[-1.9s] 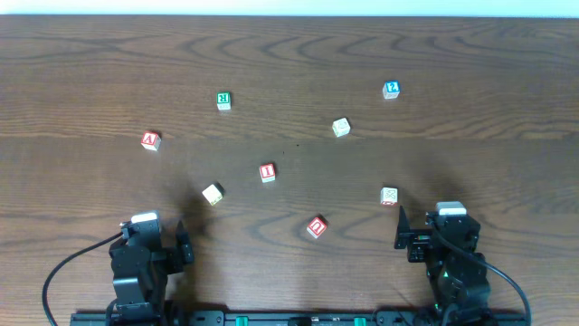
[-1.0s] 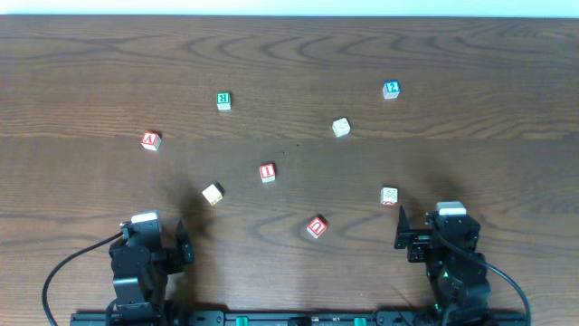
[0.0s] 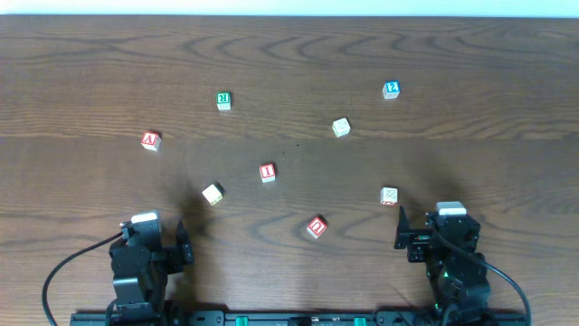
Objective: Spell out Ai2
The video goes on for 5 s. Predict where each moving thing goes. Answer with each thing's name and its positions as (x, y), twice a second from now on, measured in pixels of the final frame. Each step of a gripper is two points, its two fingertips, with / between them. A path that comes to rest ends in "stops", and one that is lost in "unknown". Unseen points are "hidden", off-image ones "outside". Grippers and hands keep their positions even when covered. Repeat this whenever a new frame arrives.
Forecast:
robot's right gripper: (403, 208)/(452, 206) (389, 208)/(435, 201) (354, 227)/(376, 220) (335, 210)/(349, 195) (260, 178)/(286, 164) (235, 172)/(273, 155) (247, 181)/(281, 166) (254, 183)/(278, 173) (256, 179)/(273, 172) (261, 179)/(277, 172) (263, 178)/(274, 174)

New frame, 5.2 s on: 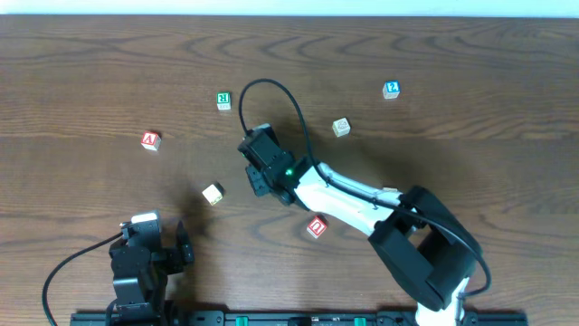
robot's right gripper: (259, 172)/(270, 167) (293, 139)/(304, 136) (294, 148)/(304, 148) (294, 149)/(304, 150) (292, 154)/(301, 154) (293, 148)/(303, 149) (294, 149)/(304, 150) (294, 149)/(305, 150) (291, 148)/(308, 150) (280, 146)/(319, 146) (292, 9)/(349, 3)

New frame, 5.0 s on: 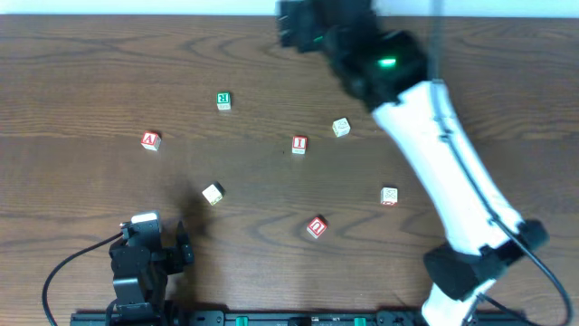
robot's right gripper: (292, 9)/(349, 3) (382, 25)/(429, 17) (373, 68)/(411, 61) (375, 90)/(407, 85) (376, 95)/(404, 91) (384, 92)/(399, 90) (387, 91)/(396, 90) (365, 77)/(375, 74) (338, 101)/(350, 101) (318, 150)/(329, 151) (326, 144)/(336, 145)

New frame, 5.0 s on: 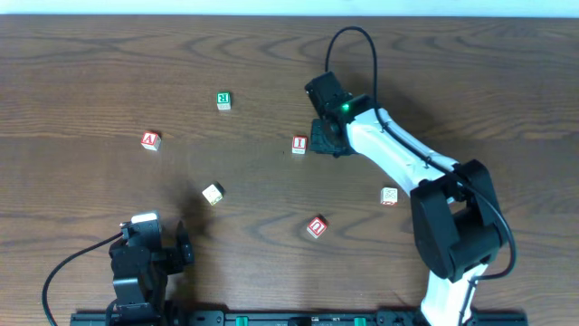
robot's right gripper: (326, 144)/(336, 145) (322, 145)/(332, 146) (317, 147)/(327, 147) (314, 145)/(324, 145) (314, 146)/(323, 146) (311, 145)/(325, 146) (310, 144)/(327, 145) (326, 126)/(326, 126) (348, 140)/(348, 140) (336, 145)/(336, 145) (325, 145)/(325, 145)

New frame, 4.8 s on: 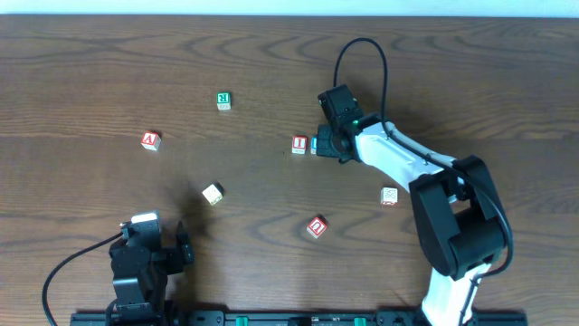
robot's left gripper: (134, 230)/(179, 224) (134, 230)/(179, 224) (134, 230)/(179, 224) (134, 230)/(179, 224) (134, 221)/(179, 215) (155, 207)/(187, 194) (129, 175)/(173, 164) (122, 118)/(167, 129) (124, 136)/(165, 143) (131, 136)/(170, 144) (139, 135)/(164, 141)
robot's right gripper: (333, 145)/(333, 145) (321, 146)/(321, 146) (346, 122)/(346, 122) (428, 202)/(430, 202) (424, 248)/(470, 251) (423, 259)/(470, 264) stops

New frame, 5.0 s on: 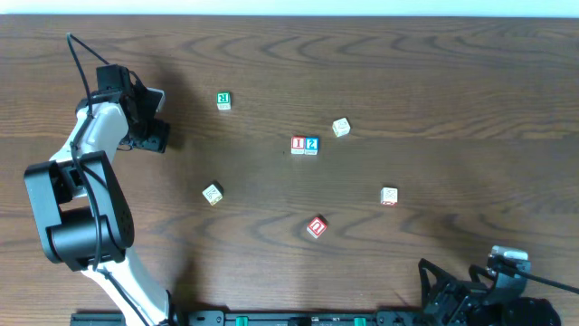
red letter A block: hidden hidden hidden hidden hidden (277, 109) (279, 129) hidden hidden hidden hidden
robot's left gripper: (139, 135)/(164, 141) (142, 134)/(160, 139) (144, 136)/(159, 139) (146, 140)/(157, 142) (158, 79)/(170, 81) (272, 103)/(283, 105) (275, 124)/(286, 126) (267, 114)/(278, 115) (271, 132)/(281, 133) (274, 138)/(285, 138) (276, 136)/(286, 136)

